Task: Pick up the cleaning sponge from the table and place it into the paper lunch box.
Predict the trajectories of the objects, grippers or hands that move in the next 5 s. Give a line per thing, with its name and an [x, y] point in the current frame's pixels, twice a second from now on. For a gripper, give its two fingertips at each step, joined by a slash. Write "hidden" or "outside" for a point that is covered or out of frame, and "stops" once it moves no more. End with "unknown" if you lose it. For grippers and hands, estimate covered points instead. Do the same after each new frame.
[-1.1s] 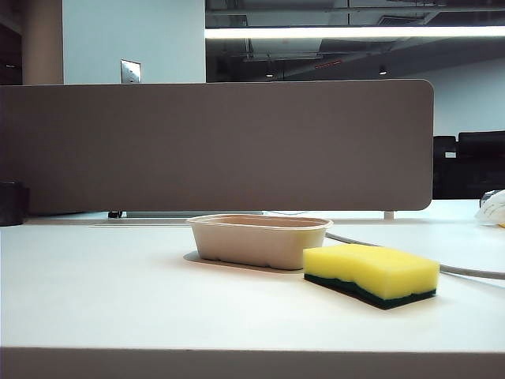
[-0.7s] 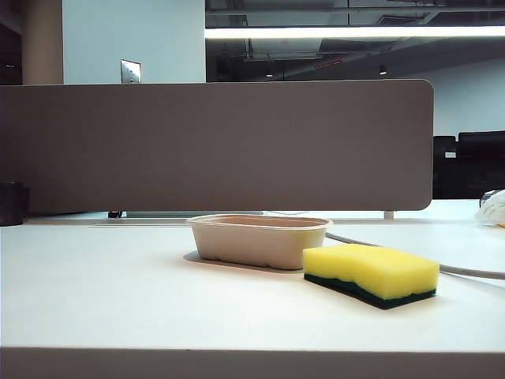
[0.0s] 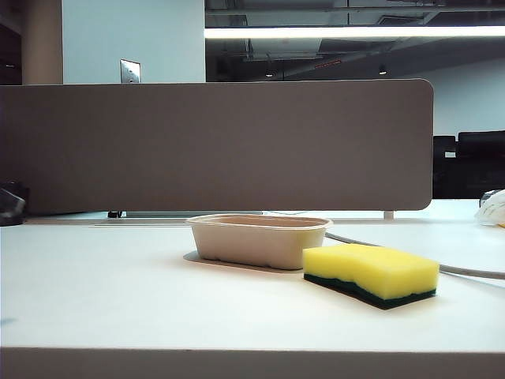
yellow and green sponge: [371, 276] [371, 276] [371, 276] [367, 260] [362, 244] [333, 213] [267, 159] hidden hidden hidden hidden
robot's left gripper: [22, 210]/[22, 210] [40, 230]/[40, 230] [40, 230]/[40, 230] [39, 230]/[39, 230] [39, 230]/[39, 230] [39, 230]/[39, 230] [39, 230]/[39, 230] [38, 219]/[38, 219] outside outside outside
robot's right gripper: outside outside [368, 91]/[418, 131] [334, 262]/[390, 261] [337, 275]/[384, 272] [350, 186]/[353, 186] [261, 172]/[264, 173] [249, 150]/[267, 156] outside outside [424, 89]/[426, 89]

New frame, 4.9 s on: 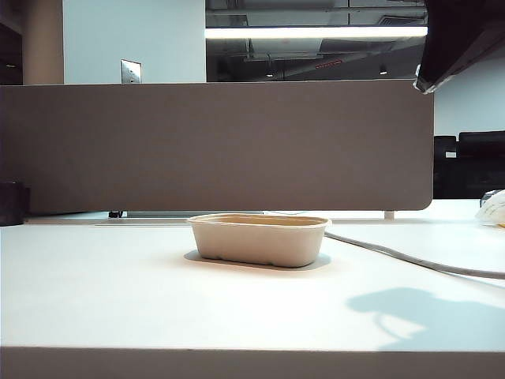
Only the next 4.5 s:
robot's right gripper: [424, 89]/[426, 89] outside outside outside outside outside stops

